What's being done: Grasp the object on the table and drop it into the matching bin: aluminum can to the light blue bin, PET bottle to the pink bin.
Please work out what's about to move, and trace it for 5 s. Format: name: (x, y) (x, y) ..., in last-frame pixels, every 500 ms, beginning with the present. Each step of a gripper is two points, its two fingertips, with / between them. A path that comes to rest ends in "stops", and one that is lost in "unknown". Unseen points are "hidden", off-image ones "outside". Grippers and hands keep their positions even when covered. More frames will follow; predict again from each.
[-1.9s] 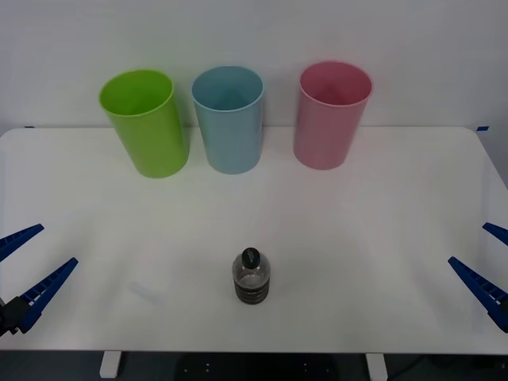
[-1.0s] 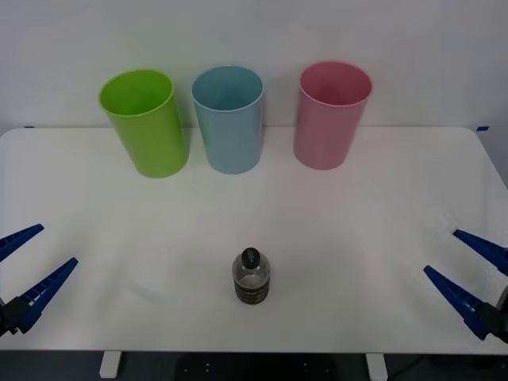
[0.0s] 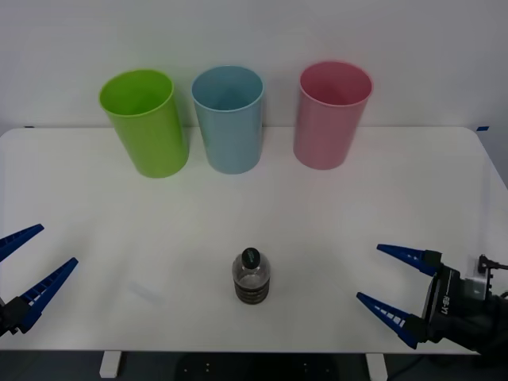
PET bottle with black cap: (252, 277) (252, 277) (252, 277) (252, 277) (252, 277) (252, 277) (252, 277) (252, 276) (258, 265) (273, 243) (307, 197)
robot's right gripper: (363, 293)/(381, 249) (325, 303)/(343, 255) (291, 304)/(310, 255) (269, 303)/(288, 254) (251, 302)/(273, 254) (235, 301)/(259, 254) (228, 299)/(253, 253) (239, 281)/(247, 266) (243, 275)/(248, 266) (259, 246)/(265, 239) (291, 200)/(297, 194)

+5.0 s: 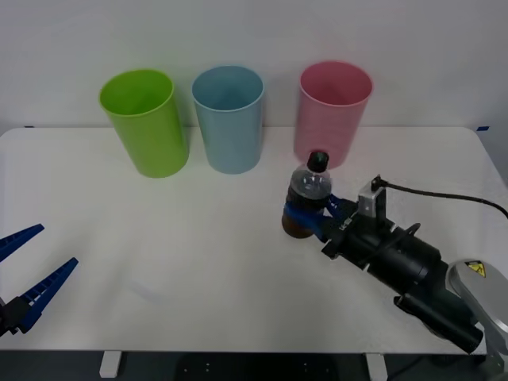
PET bottle with black cap: (307, 197) (350, 150) (387, 101) (391, 46) (381, 32) (369, 20) (361, 22) (343, 70) (333, 96) (324, 120) (323, 121)
robot's right gripper: (291, 200)/(297, 194) (333, 151)/(340, 148) (365, 103)/(372, 100) (372, 48)/(379, 46) (366, 20)/(374, 19) (358, 16)/(367, 15) (349, 21)/(357, 20) (333, 26)/(365, 19) (321, 27)/(364, 17) (314, 49)/(357, 35) (320, 97)/(359, 77)

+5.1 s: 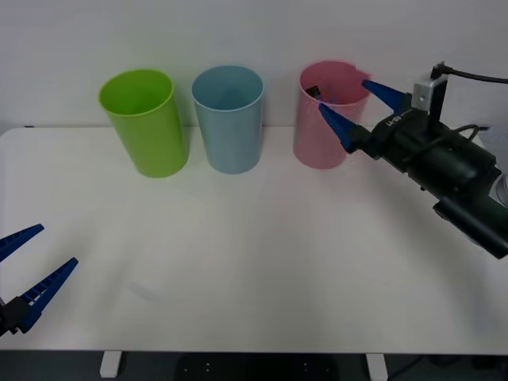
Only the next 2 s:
robot's right gripper: (323, 104)/(362, 83) (342, 154)/(377, 125) (364, 194)/(394, 157) (378, 225)/(409, 182) (392, 259)/(423, 215)

